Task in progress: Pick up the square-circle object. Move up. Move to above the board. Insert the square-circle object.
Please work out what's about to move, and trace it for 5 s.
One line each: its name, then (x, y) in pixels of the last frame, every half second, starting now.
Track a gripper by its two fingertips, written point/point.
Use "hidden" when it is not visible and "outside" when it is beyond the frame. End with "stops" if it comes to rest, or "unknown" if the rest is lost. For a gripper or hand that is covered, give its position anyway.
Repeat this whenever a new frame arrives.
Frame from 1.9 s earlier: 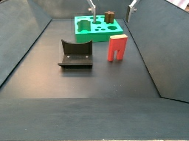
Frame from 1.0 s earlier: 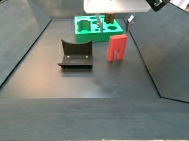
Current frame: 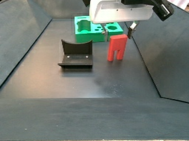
red two-pronged square-circle block: (118, 47) (118, 47) (117, 47) (115, 47) (115, 45) (115, 35) (112, 21) (104, 7) (98, 1) hidden hidden
gripper: (107, 40)/(127, 38) (107, 46)/(126, 43) (112, 46)/(121, 44) (111, 45)/(119, 43) (111, 43)/(120, 42) (112, 33)/(121, 32) (106, 19)/(117, 19) outside outside outside outside

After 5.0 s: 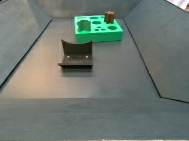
red two-pronged square-circle block: hidden hidden hidden hidden hidden hidden (105, 1) (108, 4) (108, 7) (107, 7) (107, 8)
gripper: outside outside outside outside outside outside outside (106, 1)/(112, 1) (106, 4)/(111, 4) (104, 4)/(110, 4) (104, 5)/(110, 4)

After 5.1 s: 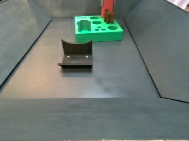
red two-pronged square-circle block: (107, 8) (109, 7) (110, 6) (110, 6) (110, 6) (111, 6) (112, 6) (111, 7) (111, 7) (110, 9) (109, 14)
gripper: (104, 5)/(110, 5) (106, 5)/(112, 5) (107, 3)/(113, 3) (108, 3)/(114, 3) (108, 4)/(114, 4) (108, 3)/(114, 3) (109, 4)/(115, 4) (109, 4)/(115, 4) (108, 4)/(114, 4) (107, 7)/(113, 7) (106, 13)/(112, 13)

